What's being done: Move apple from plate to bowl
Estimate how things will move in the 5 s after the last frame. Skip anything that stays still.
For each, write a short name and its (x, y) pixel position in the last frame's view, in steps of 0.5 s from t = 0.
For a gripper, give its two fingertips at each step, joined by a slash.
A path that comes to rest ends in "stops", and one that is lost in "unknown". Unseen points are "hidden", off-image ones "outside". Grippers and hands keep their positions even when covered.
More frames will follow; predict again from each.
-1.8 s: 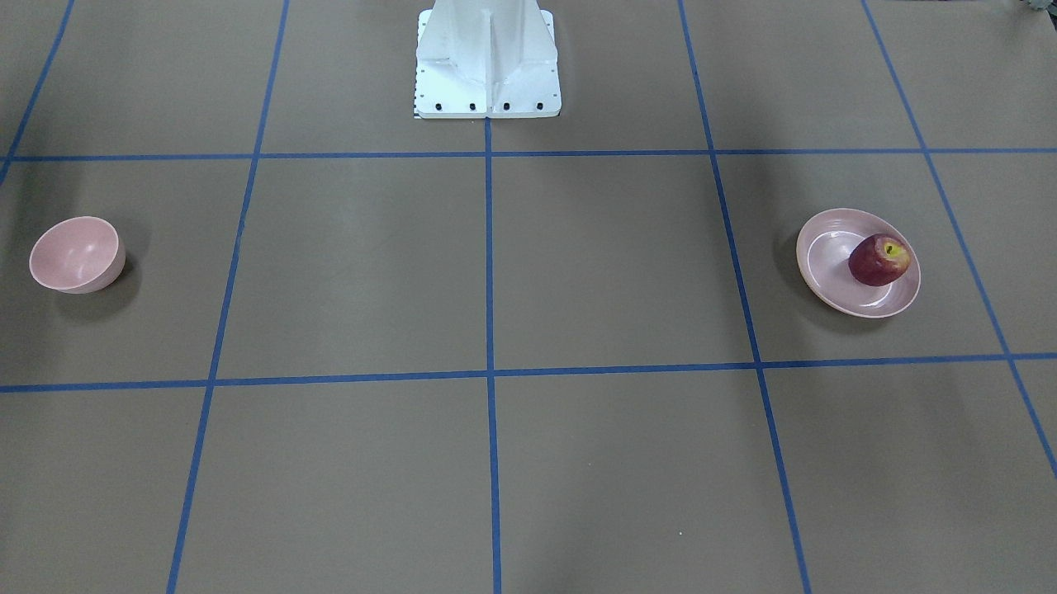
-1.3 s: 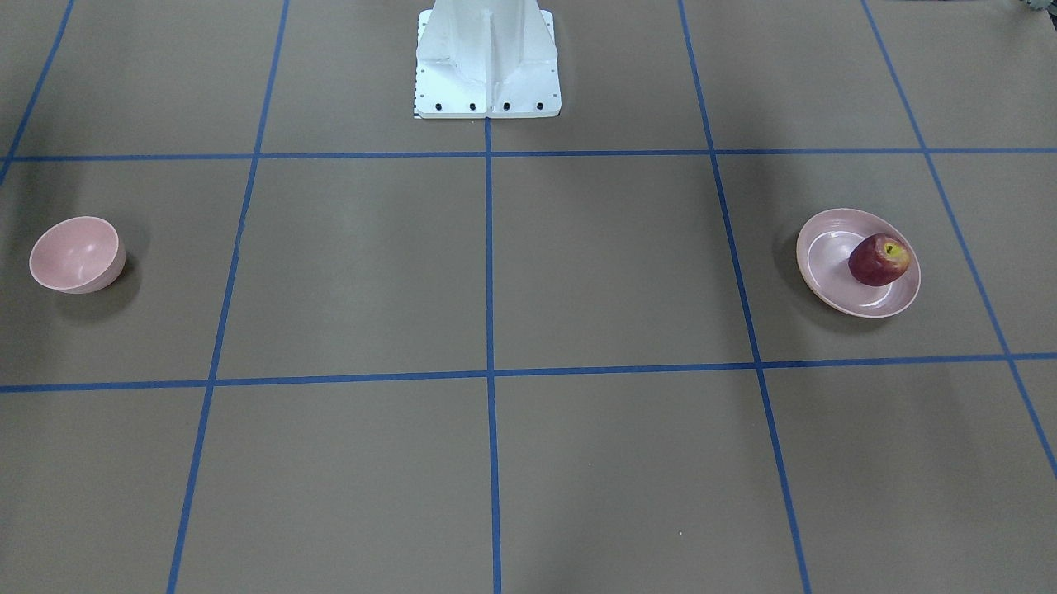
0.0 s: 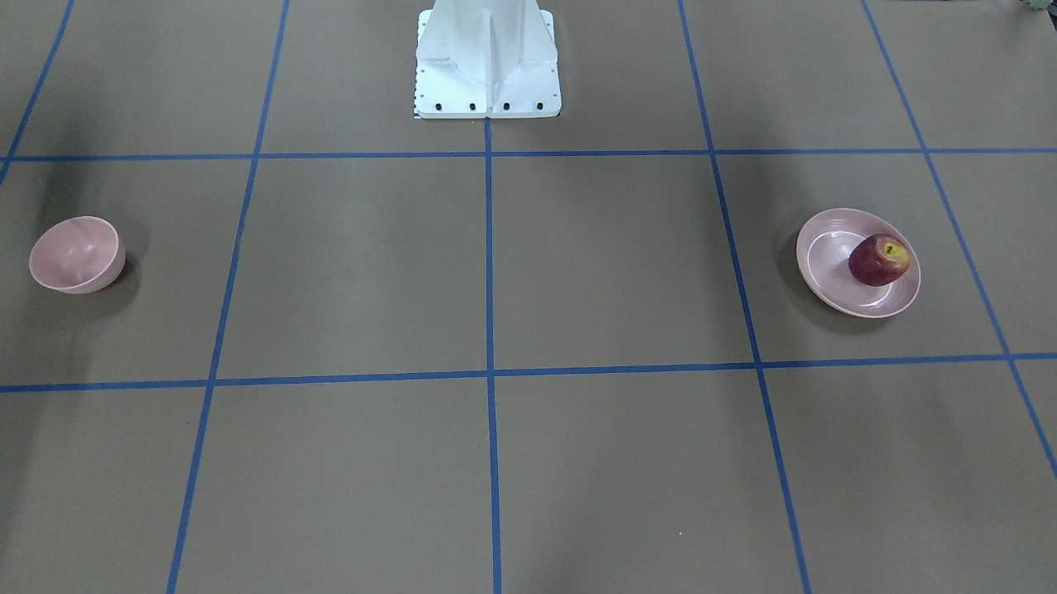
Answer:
pink bowl: (78, 256) (78, 256) (110, 258) (207, 264) (305, 271) (398, 275) (478, 273) (489, 272) stops
robot's left gripper: outside outside outside outside outside outside outside outside outside (1016, 271)/(949, 258) (948, 271)/(885, 259)
robot's right gripper: outside (53, 253)/outside (65, 260)/(45, 263) (83, 252)/(81, 253) (196, 272)/(194, 272) (389, 278)/(387, 278) (456, 272)/(454, 272) (468, 278)/(442, 275) (412, 302)/(350, 299) (187, 300)/(113, 308) outside

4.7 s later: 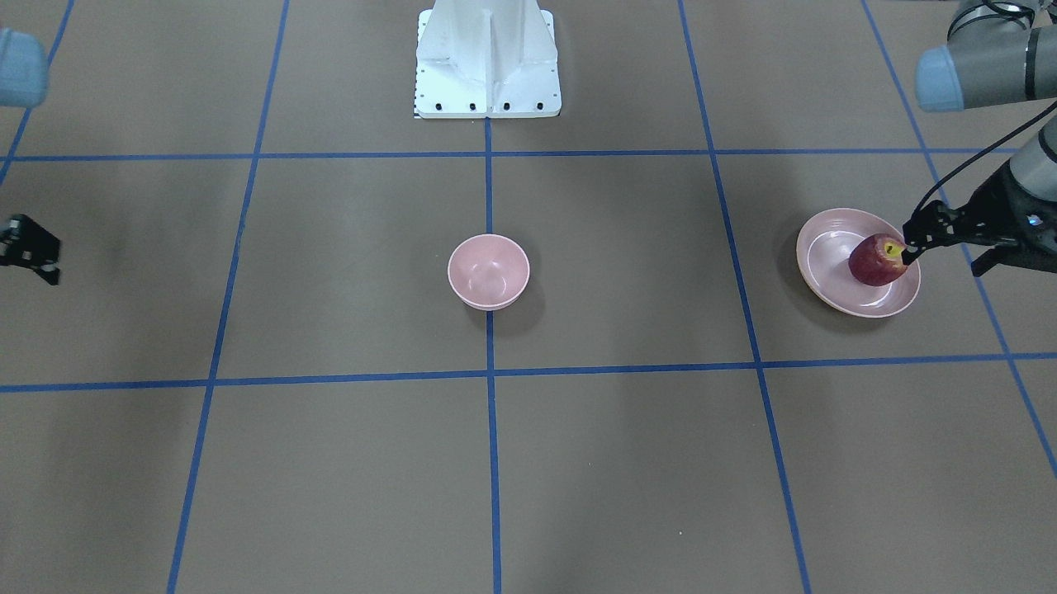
red apple: (879, 259) (879, 259) (879, 259) (879, 259) (879, 259) (879, 260) (881, 262) (882, 262) (882, 261) (875, 260) (781, 249)
robot's left gripper: (970, 272)/(905, 261) (938, 268)/(876, 254) (917, 249)/(861, 234) (903, 248)/(849, 233) (905, 249)/(850, 234) (910, 257)/(855, 244) (913, 267)/(858, 254) (908, 276)/(854, 264) (904, 276)/(855, 265) (900, 273)/(854, 262) (870, 261)/(823, 251)
robot's right gripper: (57, 277)/outside outside outside stops

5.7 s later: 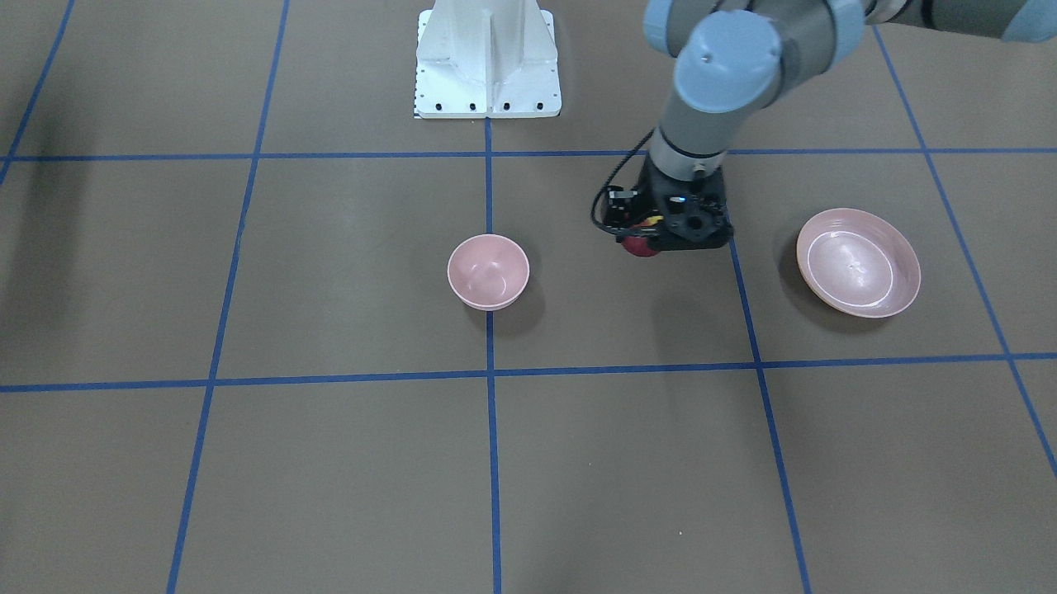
red apple: (646, 233) (515, 249) (494, 259) (486, 268) stops
robot's left gripper: (675, 236)/(623, 238) (536, 248)/(485, 254) (510, 265)/(461, 271) (509, 264)/(461, 270) (516, 262)/(459, 269) (524, 254)/(464, 258) (676, 238)/(612, 234) (914, 244)/(846, 236) outside/(1035, 221) outside outside

